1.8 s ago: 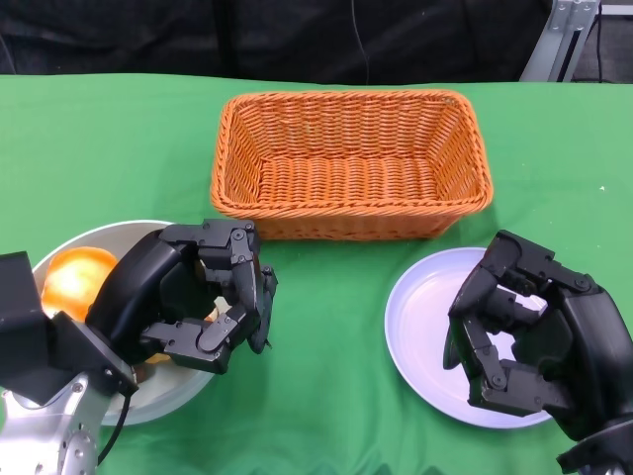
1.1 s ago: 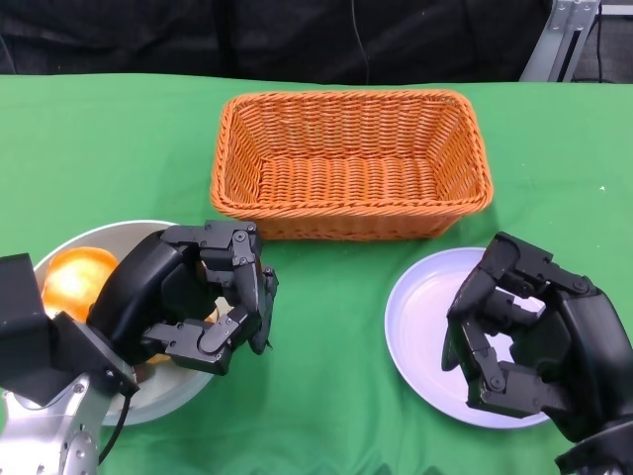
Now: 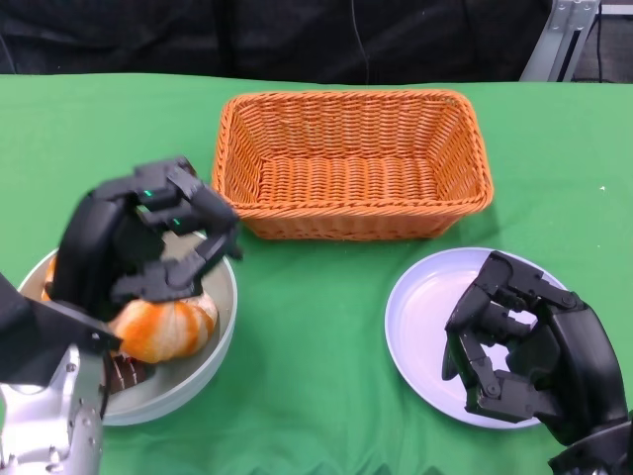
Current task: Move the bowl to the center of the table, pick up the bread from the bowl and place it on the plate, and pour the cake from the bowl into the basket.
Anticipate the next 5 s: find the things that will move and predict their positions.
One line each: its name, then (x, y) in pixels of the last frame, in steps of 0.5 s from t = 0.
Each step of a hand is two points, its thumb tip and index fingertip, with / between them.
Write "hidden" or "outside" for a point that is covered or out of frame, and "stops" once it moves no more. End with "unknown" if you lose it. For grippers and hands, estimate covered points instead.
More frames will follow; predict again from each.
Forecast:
gray bowl: (120, 324) (120, 324) (120, 324) (120, 324) (120, 324) (120, 324) (122, 323) (132, 324) (156, 332) (173, 339) (185, 346)
croissant bread: (74, 303) (74, 303) (74, 303) (74, 303) (75, 305) (74, 307) (78, 309) (96, 311) (122, 317) (139, 322) (149, 323)
ring-shaped bread: (158, 311) (158, 311) (158, 311) (158, 311) (158, 311) (159, 312) (162, 313) (173, 317) (197, 326) (214, 335) (225, 342)
pink cake: hidden hidden hidden (72, 368) (72, 368) (71, 370) (73, 370) (84, 371) (107, 376) (122, 380) (132, 384)
chocolate cake: (119, 362) (119, 362) (119, 362) (119, 362) (119, 362) (119, 362) (122, 361) (129, 363) (150, 369) (166, 374) (176, 379)
left robot hand: (231, 234)/(235, 220) (180, 209)/(175, 176) (129, 185)/(114, 131) (93, 187)/(70, 126) (93, 203)/(69, 152) (84, 207)/(66, 175) (90, 211)/(76, 189) (112, 211)/(96, 188) (143, 214)/(123, 189) (162, 217)/(141, 189) (174, 217)/(149, 188)

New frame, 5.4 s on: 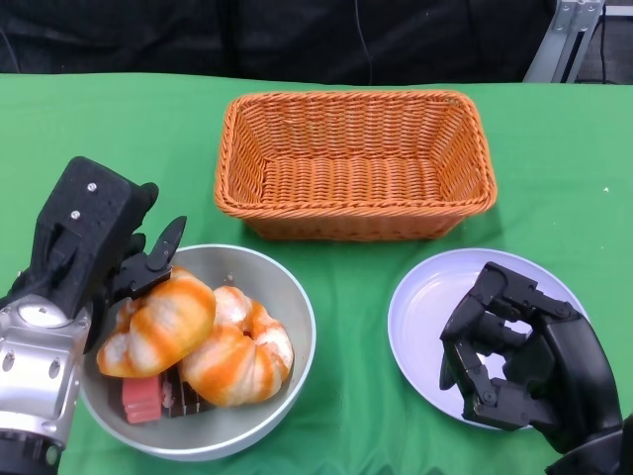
gray bowl: (197, 352) (202, 357) (206, 361) (206, 364) stops
croissant bread: (160, 325) (165, 322) (170, 321) (176, 323) (179, 322) (170, 323) stops
ring-shaped bread: (236, 347) (241, 352) (244, 357) (245, 362) stops
left robot hand: (185, 217)/(156, 187) (191, 214)/(161, 185) (196, 212)/(165, 180) (201, 212)/(167, 169) (200, 210)/(166, 155) (191, 203)/(154, 142) (169, 183)/(134, 119) (153, 207)/(126, 150) (143, 238)/(122, 190) (141, 253)/(118, 207) (143, 265)/(118, 223)

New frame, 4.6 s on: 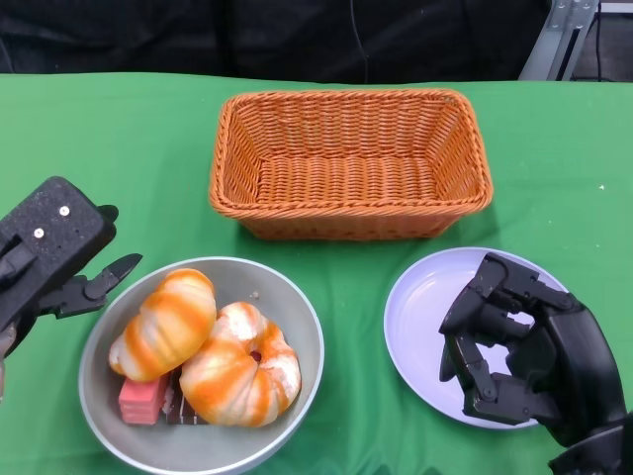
gray bowl: (203, 367) (203, 367) (204, 367) (206, 368) (209, 368) (231, 374) (247, 378) (255, 379) stops
croissant bread: (165, 325) (165, 325) (171, 324) (186, 322) (201, 320) (223, 326) (238, 324) stops
ring-shaped bread: (241, 365) (241, 365) (243, 365) (248, 365) (252, 365) (273, 374) (287, 379) (293, 379) stops
pink cake: (145, 387) (145, 387) (146, 386) (149, 384) (151, 382) (171, 386) (187, 385) (195, 382) stops
chocolate cake: (187, 391) (187, 391) (188, 391) (192, 390) (195, 390) (215, 395) (229, 396) (235, 395) stops
left robot hand: (140, 256)/(117, 210) (144, 267)/(118, 226) (153, 275)/(128, 238) (171, 276)/(152, 243) (188, 278)/(176, 248) (211, 284)/(201, 254) (229, 279)/(218, 243) (222, 243)/(212, 198) (187, 208)/(194, 171) (160, 225)/(179, 217) (146, 235)/(158, 234)
right robot hand: (454, 336)/(444, 380) (455, 335)/(445, 380) (455, 335)/(446, 381) (454, 337)/(445, 382) (453, 338)/(444, 384) (453, 338)/(445, 384) (453, 338)/(445, 383) (453, 337)/(445, 382) (457, 336)/(450, 380) (463, 326)/(452, 341) (443, 316)/(422, 273)

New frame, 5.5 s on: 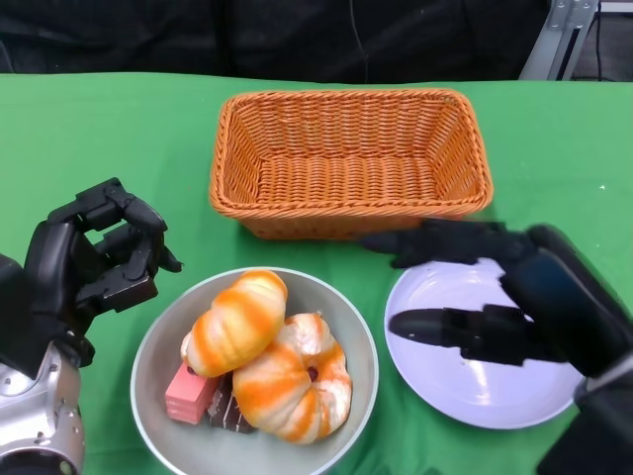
left robot hand: (156, 233)/(165, 229) (158, 230)/(168, 224) (177, 230)/(176, 221) (196, 233)/(181, 217) (204, 231)/(181, 212) (195, 223)/(178, 209) (186, 216)/(175, 206) (177, 211)/(171, 204) (163, 207)/(167, 200) (153, 207)/(166, 199) (154, 216)/(167, 211)
right robot hand: (390, 324)/(360, 241) (329, 326)/(278, 233) (301, 350)/(242, 261) (284, 374)/(222, 293) (271, 375)/(209, 300) (262, 383)/(201, 311) (253, 391)/(193, 323) (245, 393)/(186, 327) (243, 392)/(186, 330) (241, 391)/(186, 332) (237, 384)/(186, 330)

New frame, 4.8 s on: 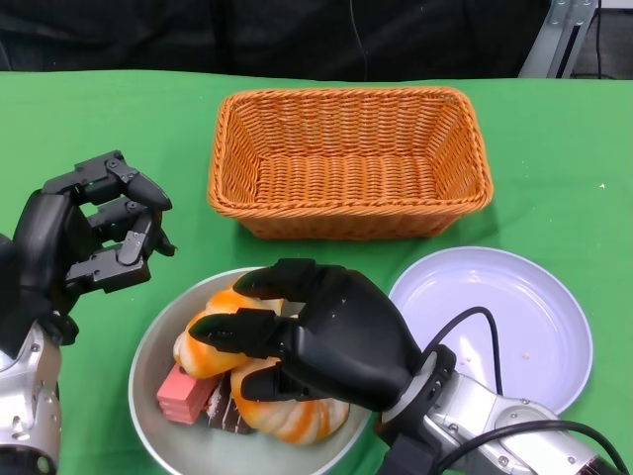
croissant bread: (228, 329) (229, 328) (231, 322) (229, 318) (245, 307) (237, 388) (238, 439) stops
left robot hand: (156, 212)/(170, 206) (151, 223)/(163, 218) (149, 222)/(161, 217) (150, 226)/(161, 221) (154, 229)/(158, 227) (153, 227)/(158, 224) (150, 227)/(157, 224) (150, 230)/(158, 227) (151, 234)/(159, 230) (155, 235)/(161, 230) (158, 238)/(162, 234)
right robot hand: (241, 390)/(188, 332) (229, 374)/(184, 327) (228, 360)/(193, 332) (228, 352)/(194, 329) (224, 336)/(187, 311) (228, 334)/(191, 311) (232, 350)/(191, 324) (240, 389)/(185, 339) (248, 427)/(180, 351) (273, 435)/(201, 353) (323, 426)/(244, 334)

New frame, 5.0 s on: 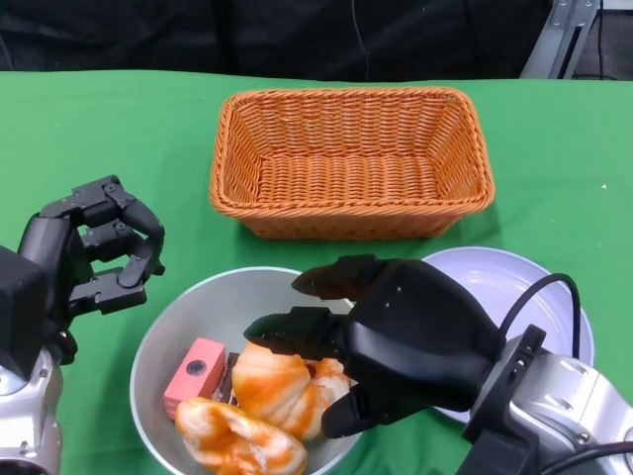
croissant bread: (240, 439) (240, 439) (240, 439) (242, 439) (249, 435) (247, 434) (248, 435) (246, 436) (248, 440) (255, 441) (262, 435)
ring-shaped bread: (293, 379) (293, 379) (293, 379) (292, 378) (289, 372) (283, 367) (279, 366) (276, 368) (273, 368) (273, 364) (275, 358)
pink cake: (194, 380) (194, 380) (194, 380) (194, 380) (196, 380) (196, 380) (195, 381) (191, 385) (188, 390) stops
left robot hand: (158, 238)/(162, 234) (160, 235)/(165, 230) (161, 228)/(169, 223) (162, 224)/(171, 219) (162, 215)/(175, 210) (163, 217)/(176, 212) (163, 217)/(176, 212) (163, 217)/(175, 212) (163, 217)/(175, 213) (162, 220)/(176, 215) (160, 224)/(175, 219)
right robot hand: (323, 426)/(244, 334) (319, 425)/(240, 330) (311, 429)/(234, 335) (318, 436)/(249, 350) (311, 431)/(249, 346) (301, 423)/(239, 339) (296, 421)/(235, 339) (291, 416)/(231, 342) (286, 413)/(231, 346) (288, 409)/(237, 346) (296, 400)/(245, 338)

